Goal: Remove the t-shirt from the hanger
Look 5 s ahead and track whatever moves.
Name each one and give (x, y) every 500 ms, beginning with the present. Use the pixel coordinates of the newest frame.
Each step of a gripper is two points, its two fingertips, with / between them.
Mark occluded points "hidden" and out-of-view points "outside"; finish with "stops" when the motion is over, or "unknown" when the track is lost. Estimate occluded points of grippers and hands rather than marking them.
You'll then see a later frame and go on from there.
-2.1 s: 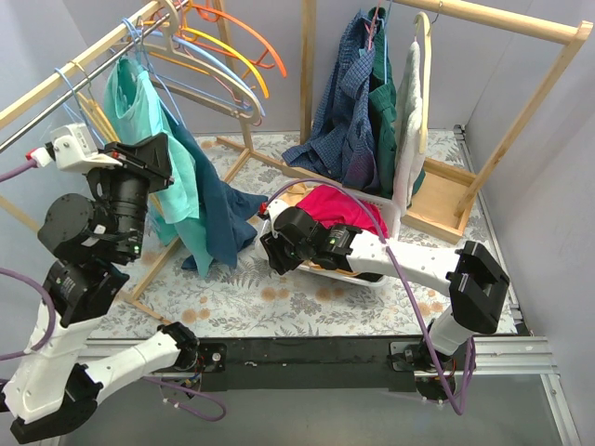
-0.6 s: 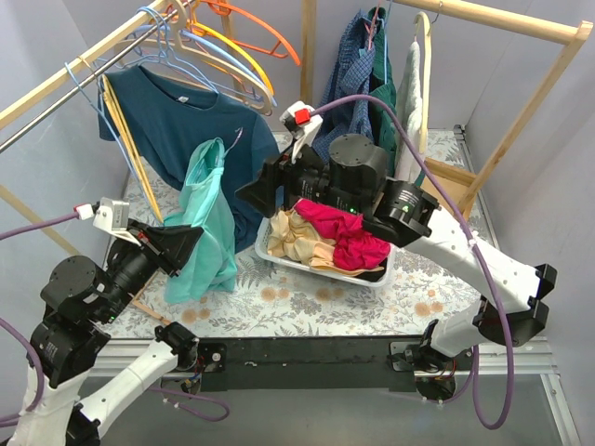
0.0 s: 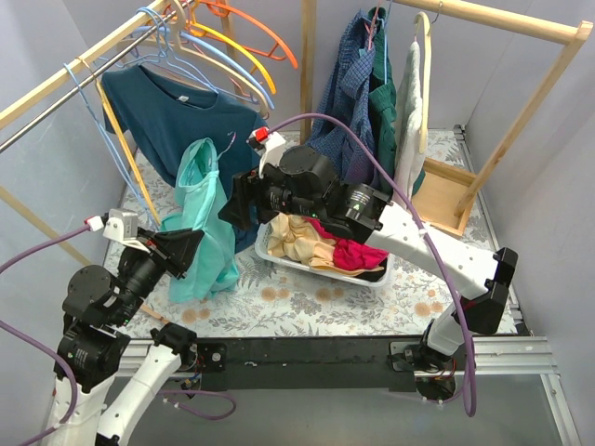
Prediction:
turquoise t-shirt: (203, 225) (205, 225) (204, 221) (209, 221) (232, 231) (259, 239) (266, 275) (275, 278) (275, 278) (273, 279) (261, 276)
turquoise plastic hanger: (195, 183) (195, 185) (191, 182) (197, 181) (229, 191) (249, 206) (238, 251) (236, 251) (235, 254) (234, 258) (226, 267)
robot's left gripper: (200, 229)/(201, 229) (204, 228)/(205, 228) (206, 229)/(207, 229) (207, 229)/(221, 234) (187, 216)/(214, 231) (207, 214)/(228, 244) (235, 225)/(250, 247) (242, 226)/(252, 246) (253, 239)/(253, 241) (254, 244)/(255, 245) (247, 234)/(247, 235)
robot's right gripper: (220, 213)/(244, 200) (208, 211)/(231, 199) (196, 208)/(219, 198) (207, 210)/(209, 209) (266, 231)/(268, 230) (302, 257)/(302, 255) (286, 277)/(286, 276) (285, 276)/(284, 275) (285, 275)/(284, 275) (283, 273)/(282, 269) (310, 252)/(324, 231)

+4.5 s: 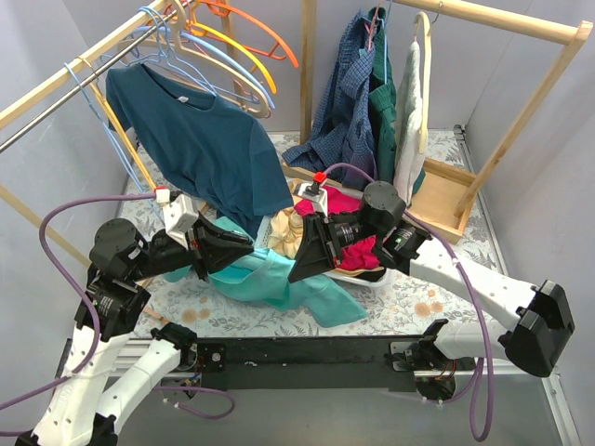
turquoise t-shirt: (273, 279) (262, 276) (251, 274) (250, 269) (264, 267) (276, 269) (272, 275) (262, 282) stops
turquoise plastic hanger: (234, 257) (226, 267) (218, 276) (220, 279) (236, 271) (242, 268) (241, 262) (241, 260) (242, 256) (242, 254) (248, 250)
robot's left gripper: (254, 245)/(255, 246) (249, 234)/(249, 235) (239, 237)/(240, 238) (235, 252)/(236, 253) (233, 257)/(234, 258) (226, 258)/(226, 259) (227, 247)/(228, 248) (231, 242)/(232, 243) (231, 235)/(231, 235) (231, 234)/(231, 235) (230, 240)/(230, 240)
robot's right gripper: (286, 277)/(285, 276) (305, 254)/(317, 233) (326, 246)/(329, 242) (371, 221)/(371, 221) (397, 214)/(397, 214) (423, 214)/(423, 214) (400, 222)/(414, 222) (345, 235)/(362, 218) (351, 246)/(366, 226) (339, 241)/(345, 233) (365, 228)/(365, 228)

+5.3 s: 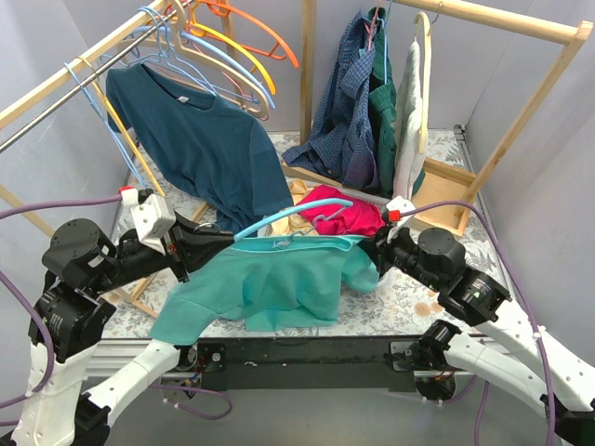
turquoise t-shirt: (264, 282) (242, 285) (245, 286) (245, 295) (241, 300) (241, 300) (243, 300) (251, 288) (262, 279) (271, 277) (273, 278)
turquoise plastic hanger: (255, 245) (260, 229) (265, 229) (265, 257) (258, 272) (258, 272) (259, 270) (270, 253) (293, 235) (315, 226) (316, 224)
robot's left gripper: (234, 236)/(234, 237) (241, 216)/(241, 217) (251, 215)/(251, 215) (254, 244)/(255, 245) (249, 258)/(249, 259) (248, 260)/(248, 261) (247, 252)/(247, 253) (237, 232)/(255, 250) (228, 232)/(248, 242) (218, 236)/(228, 239) (222, 242)/(242, 250)
robot's right gripper: (359, 240)/(359, 240) (307, 281)/(307, 281) (302, 278)/(309, 265) (337, 257)/(344, 230) (331, 270)/(338, 240) (336, 265)/(341, 243) (336, 250)/(337, 247) (362, 236)/(364, 233) (385, 224)/(387, 221) (409, 224)/(412, 222) (399, 220)/(402, 217)

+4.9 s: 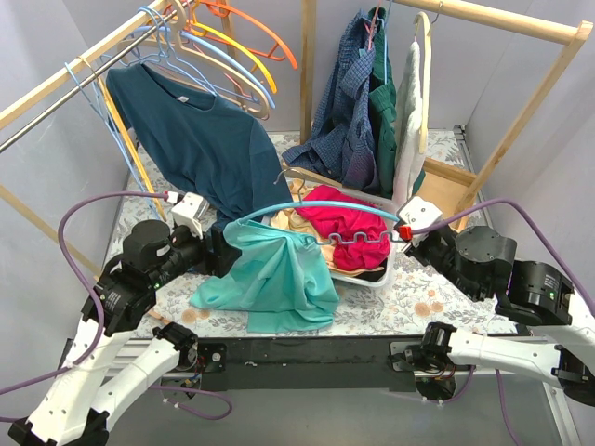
turquoise t-shirt: (272, 279) (278, 272) (281, 264) (268, 260) (233, 280) (236, 288) (243, 293) (247, 296) stops
turquoise plastic hanger: (314, 225) (329, 217) (343, 210) (362, 194) (370, 163) (288, 167) (239, 139) (192, 108) (164, 96) (146, 109) (155, 111)
robot's left gripper: (222, 242)/(241, 250) (219, 239)/(245, 254) (237, 235)/(237, 235) (186, 213)/(186, 213) (178, 216)/(178, 216) (226, 230)/(227, 230) (216, 238)/(244, 251) (226, 254)/(245, 281) (227, 267)/(240, 302) (226, 274)/(236, 313) (214, 262)/(230, 297)
robot's right gripper: (399, 222)/(402, 219) (423, 214)/(426, 212) (435, 212)/(438, 209) (452, 210)/(456, 208) (481, 194)/(485, 193) (381, 178)/(384, 176) (340, 141)/(343, 139) (287, 115)/(290, 114) (251, 99)/(254, 98) (229, 100)/(231, 98) (253, 126)/(284, 106)

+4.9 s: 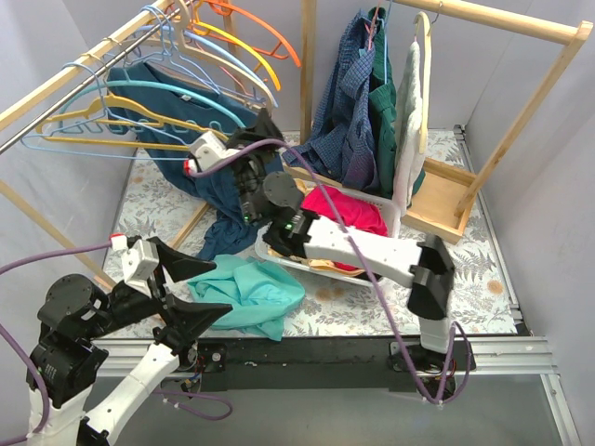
turquoise t-shirt: (247, 296) (247, 296) (247, 296) (246, 296) (241, 295) (250, 297) (277, 248) (307, 188) (305, 207) (302, 225) (307, 228)
robot's left gripper: (217, 266)/(232, 303) (197, 237)/(224, 260) (190, 222)/(221, 234) (190, 223)/(220, 235) (190, 225)/(220, 236) (186, 226)/(218, 237) (184, 226)/(216, 237) (185, 226)/(217, 236) (188, 226)/(220, 237) (207, 237)/(230, 266) (200, 234)/(226, 259)
robot's right gripper: (241, 126)/(266, 108) (291, 179)/(329, 152) (257, 289)/(275, 256) (236, 335)/(245, 303) (237, 319)/(249, 292) (269, 288)/(269, 288) (316, 206)/(316, 205) (341, 148)/(341, 148) (331, 196)/(331, 196) (318, 231)/(319, 230) (299, 198)/(329, 182)

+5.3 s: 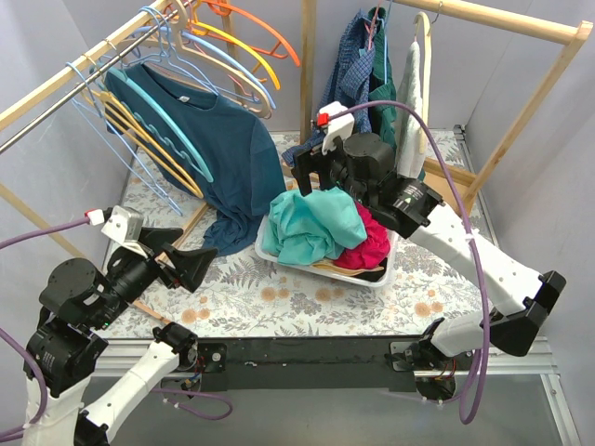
dark blue t-shirt: (205, 155) (205, 155) (205, 155) (207, 155) (209, 155) (210, 156) (207, 159) (213, 150) (227, 160) (243, 198) (259, 236)
light blue wire hanger: (180, 94) (180, 94) (180, 94) (180, 95) (179, 95) (177, 95) (173, 98) (186, 83) (210, 98) (236, 160) (263, 223)
robot's left gripper: (185, 231)/(217, 247) (181, 233)/(213, 244) (184, 239)/(216, 250) (187, 240)/(218, 252) (187, 240)/(218, 252) (187, 242)/(218, 253) (187, 242)/(218, 253) (185, 243)/(216, 254) (182, 244)/(213, 256) (175, 243)/(204, 266) (193, 245)/(218, 272)
robot's right gripper: (294, 169)/(327, 151) (272, 159)/(297, 134) (231, 136)/(249, 106) (228, 128)/(236, 113) (232, 133)/(240, 119) (227, 137)/(233, 124) (224, 128)/(225, 126) (239, 103)/(240, 101) (251, 125)/(252, 124) (293, 200)/(294, 199) (322, 256)/(322, 254)

